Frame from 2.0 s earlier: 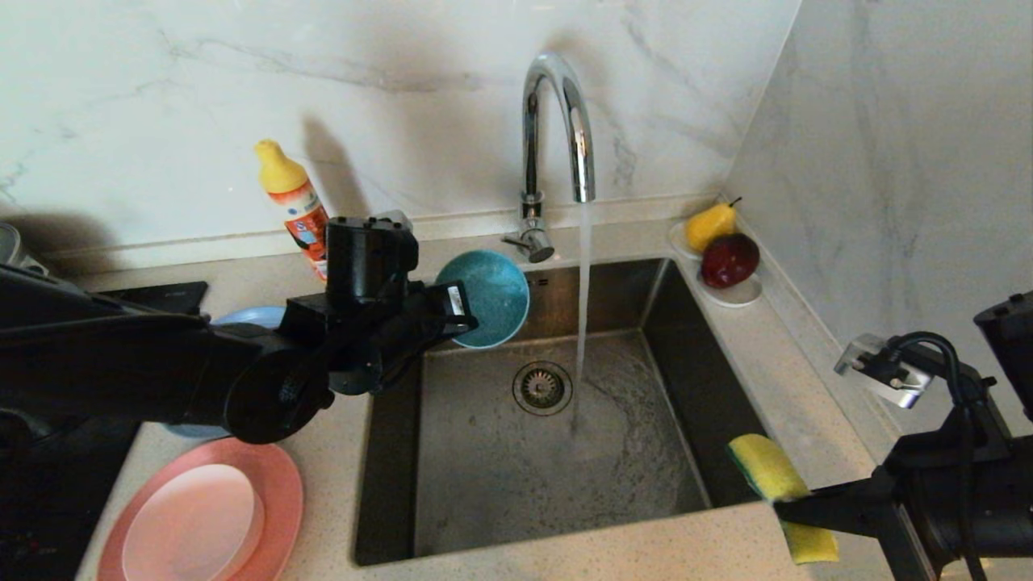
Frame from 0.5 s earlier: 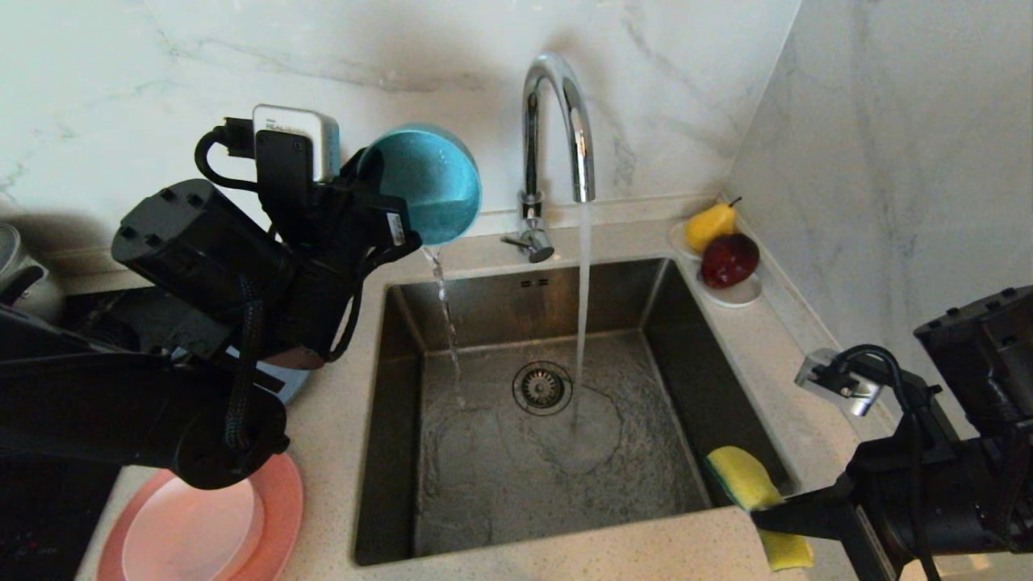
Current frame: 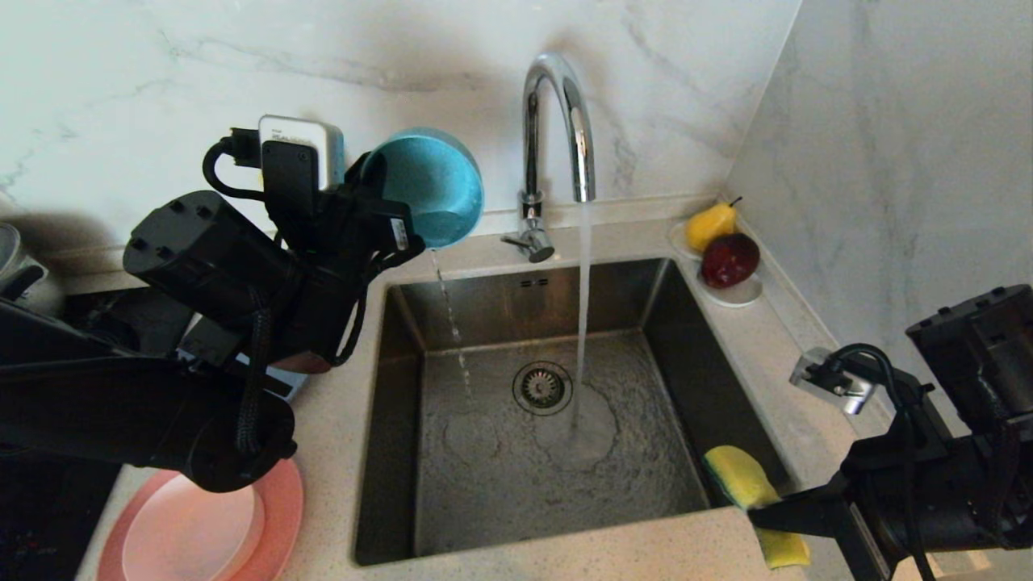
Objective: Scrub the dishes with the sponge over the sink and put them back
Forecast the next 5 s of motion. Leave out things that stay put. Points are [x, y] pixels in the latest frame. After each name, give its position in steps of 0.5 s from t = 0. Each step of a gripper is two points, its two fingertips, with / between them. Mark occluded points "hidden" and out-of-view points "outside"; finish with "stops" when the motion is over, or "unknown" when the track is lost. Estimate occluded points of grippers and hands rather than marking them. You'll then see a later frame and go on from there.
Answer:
teal bowl: [424, 187] [429, 207] [447, 287] [444, 385] [476, 355] [505, 360] [516, 366] [520, 373] [524, 376] stops
yellow and green sponge: [757, 507] [754, 505] [741, 489] [698, 509] [618, 525] [567, 495] [549, 447] [544, 417] [540, 396] [537, 376] [538, 385]
robot's left gripper: [373, 162]/[376, 163] [380, 177]/[382, 178] [414, 268]/[416, 268] [415, 367]/[417, 367] [436, 337]/[438, 337] [460, 340]/[463, 340] [467, 342]/[469, 342] [471, 348]/[474, 349] [470, 343]/[473, 344] [477, 353]/[480, 354] [481, 341]/[484, 341]
robot's right gripper: [757, 513]/[758, 512] [754, 512]/[755, 511] [738, 495]/[739, 494] [687, 512]/[687, 511] [610, 530]/[611, 529] [552, 509]/[554, 509] [543, 451]/[545, 452] [536, 415]/[538, 416] [544, 383]/[546, 384] [534, 368]/[536, 369] [534, 389]/[535, 389]

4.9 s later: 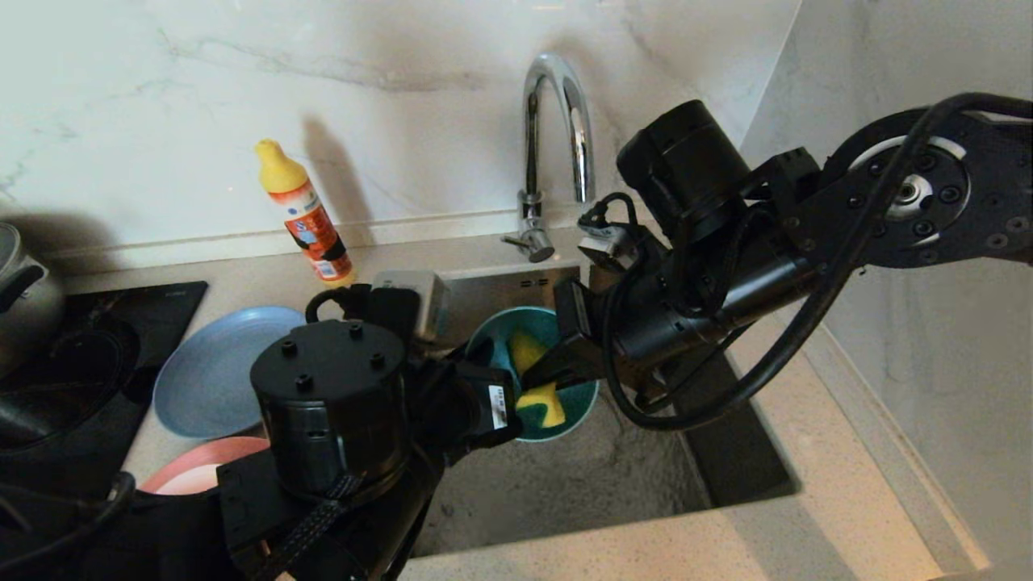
teal bowl: [531, 374] [531, 368] [533, 368] [534, 371] [531, 366] [533, 367] [537, 370] [534, 371] [529, 366] [525, 363] [512, 366]
yellow and green sponge: [536, 381] [546, 394] [573, 371] [564, 366] [542, 403] [553, 422] [576, 380] [574, 369] [563, 401] [573, 401] [625, 351]
robot's right gripper: [532, 380]/[533, 381] [546, 397]/[548, 397] [568, 370]/[569, 371] [559, 357]/[560, 357] [528, 410]/[530, 410] [550, 425]/[551, 426] [577, 380]/[579, 381] [562, 357]/[563, 358] [537, 419]/[538, 419] [578, 401]/[579, 402] [620, 349]/[621, 350]

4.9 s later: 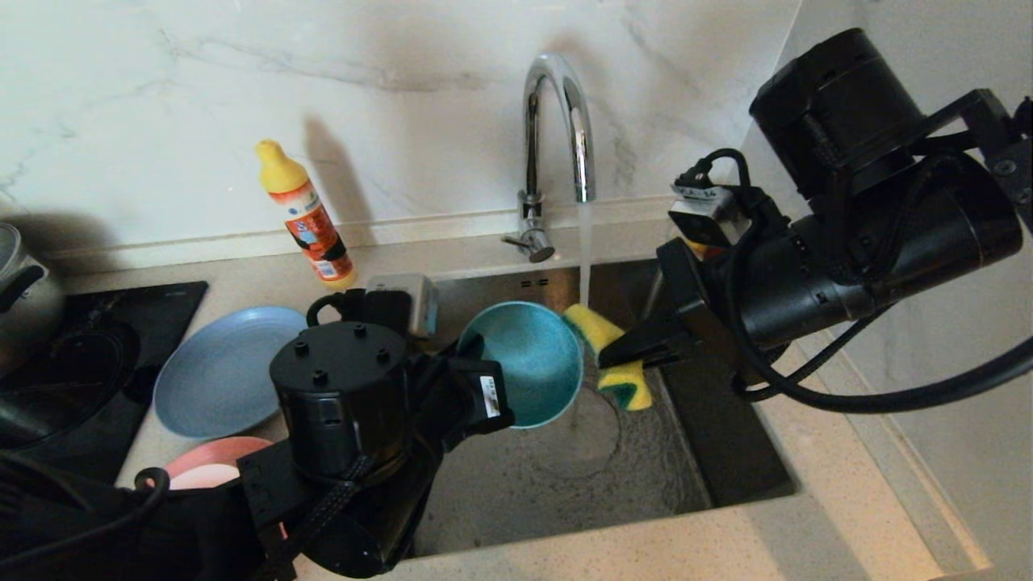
teal bowl: [521, 365] [487, 368] [510, 362] [537, 356] [553, 347] [563, 336] [568, 340] [517, 321] [478, 300] [468, 288] [454, 265]
yellow and green sponge: [610, 357] [666, 334] [734, 341] [798, 350] [810, 369] [819, 364] [828, 365] [823, 376] [801, 382] [783, 393] [774, 403]
robot's left gripper: [470, 341]/[473, 341] [443, 346]/[445, 346] [465, 361]/[467, 361] [497, 354]/[499, 354] [514, 348]/[516, 347] [523, 340]/[525, 339] [529, 347]/[530, 346] [471, 333]/[473, 333] [429, 295]/[431, 295] [421, 274]/[423, 274] [410, 252]/[412, 252]
robot's right gripper: [609, 359]/[611, 360] [659, 331]/[660, 332] [723, 346]/[724, 348] [785, 350]/[786, 352] [797, 368]/[798, 370] [803, 361]/[804, 363] [810, 360]/[810, 361] [808, 372]/[809, 373] [783, 377]/[784, 379] [770, 393]/[771, 394] [765, 399]/[766, 401]

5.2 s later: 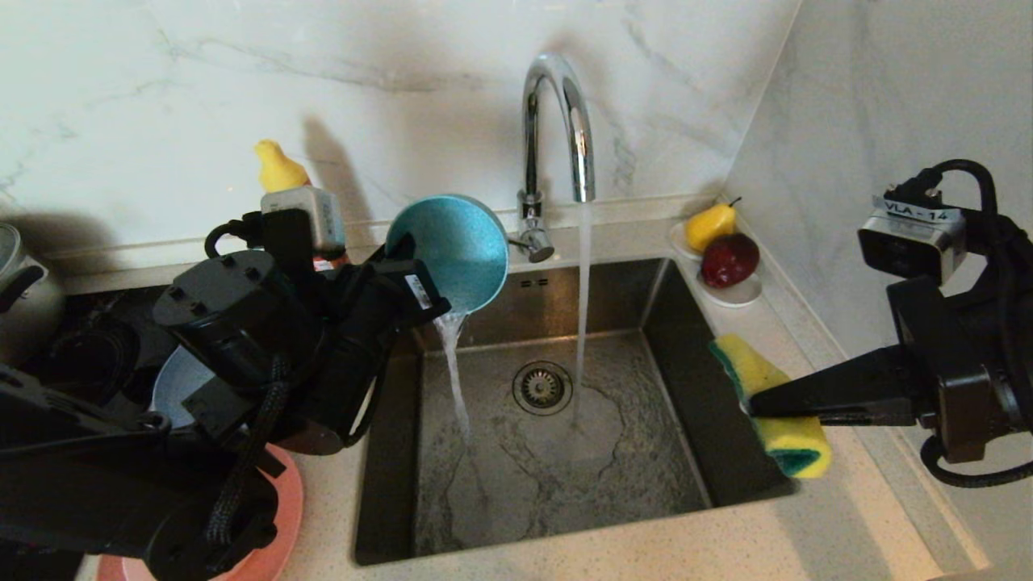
teal bowl: [447, 255] [432, 232] [414, 210] [413, 218] [428, 299] [346, 253] [144, 278] [29, 314] [29, 353] [44, 366] [55, 378]
yellow and green sponge: [772, 407] [756, 405] [751, 406] [752, 405] [775, 400] [797, 406] [808, 413] [802, 425] [794, 436] stops
robot's left gripper: [400, 241]/[403, 241] [387, 219]/[389, 218] [363, 189]/[366, 189] [364, 197]/[367, 197] [388, 281]/[390, 281] [300, 267]/[303, 266] [86, 310]/[89, 308] outside outside [13, 409]/[15, 407] [13, 427]/[35, 399]
robot's right gripper: [759, 404]/[760, 405] [745, 405]/[746, 406] [740, 407]/[741, 408] [742, 404]/[743, 405] [763, 399]/[764, 400] [784, 405]/[785, 406] [794, 413]/[795, 414] [788, 424]/[789, 425] [782, 435]/[783, 436] stops

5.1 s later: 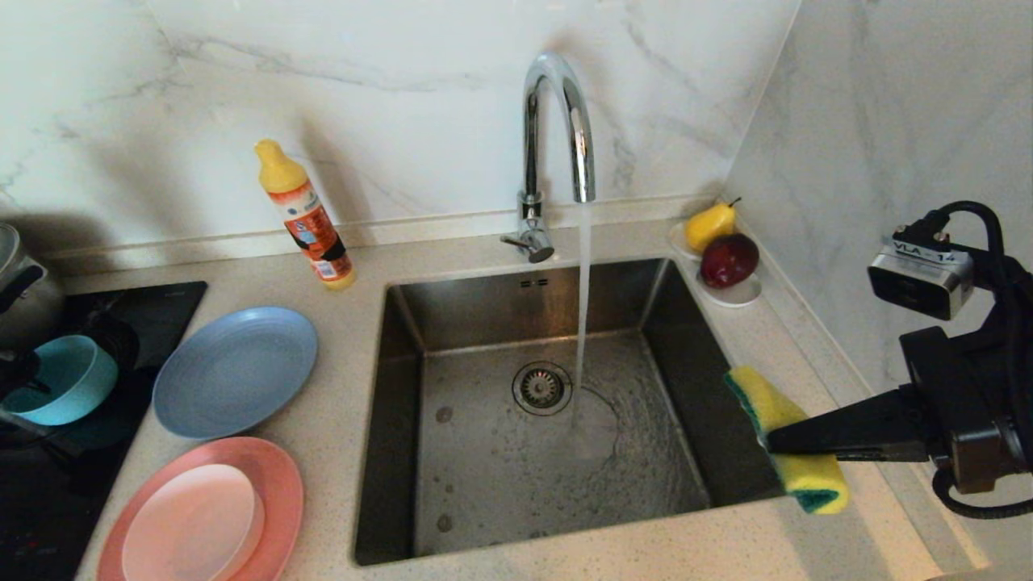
yellow and green sponge: [788, 441] [788, 443] [788, 445] [788, 450] [789, 456] [793, 457] [796, 461] [793, 462] stops
light pink bowl: [194, 525] [194, 525] [194, 525] [194, 525] [194, 525] [194, 525] [194, 525] [189, 524] [177, 523] [161, 524] [160, 506]
pink plate: [200, 523] [200, 523] [200, 523] [200, 523] [200, 523] [200, 523] [200, 523] [197, 523] [185, 524] [167, 525] [164, 521]
robot's left gripper: [10, 427]/[37, 393] outside/[12, 335] outside [72, 565]/[94, 552] outside/[150, 559] outside/[180, 543] [137, 554]/[220, 492] [141, 547]/[224, 484] [103, 547]/[196, 485] [86, 554]/[182, 490] [114, 534]/[165, 496]
robot's right gripper: [775, 440]/[776, 441] [768, 435]/[769, 436] [775, 443]/[775, 444] [777, 450]/[778, 451] [777, 457]/[778, 458] [779, 454]/[780, 455] [783, 458]/[784, 459] [782, 462]/[783, 462] stops

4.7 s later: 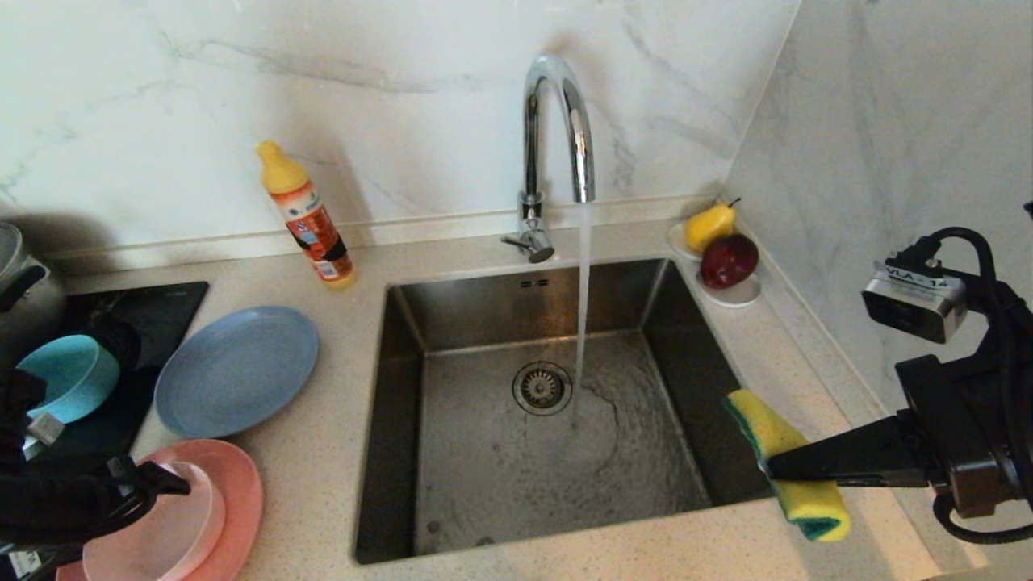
yellow and green sponge: [788, 465] [785, 461] [782, 462] [779, 461] [789, 459] [808, 455] [813, 441] stops
light pink bowl: [153, 525] [167, 489] [157, 478] [143, 437] [196, 396] [323, 375] [470, 363] [524, 349] [571, 338] [576, 342] [556, 345]
blue plate: [236, 373] [243, 352] stops
robot's left gripper: [98, 550]/[183, 488] [136, 521]/[144, 515] [114, 513]/[115, 512] [103, 485]/[105, 484] [140, 408]/[141, 407] [301, 379]/[302, 378] [440, 365]/[441, 365] [507, 352]/[508, 352] [533, 349]/[534, 348] [539, 351]/[539, 351] [523, 356]/[524, 356]
robot's right gripper: [776, 465]/[777, 466] [774, 462]/[775, 463] [771, 462]/[772, 463] [768, 461]/[768, 462] [780, 466]/[781, 467] [795, 451]/[796, 452] [802, 439]/[802, 440] stops

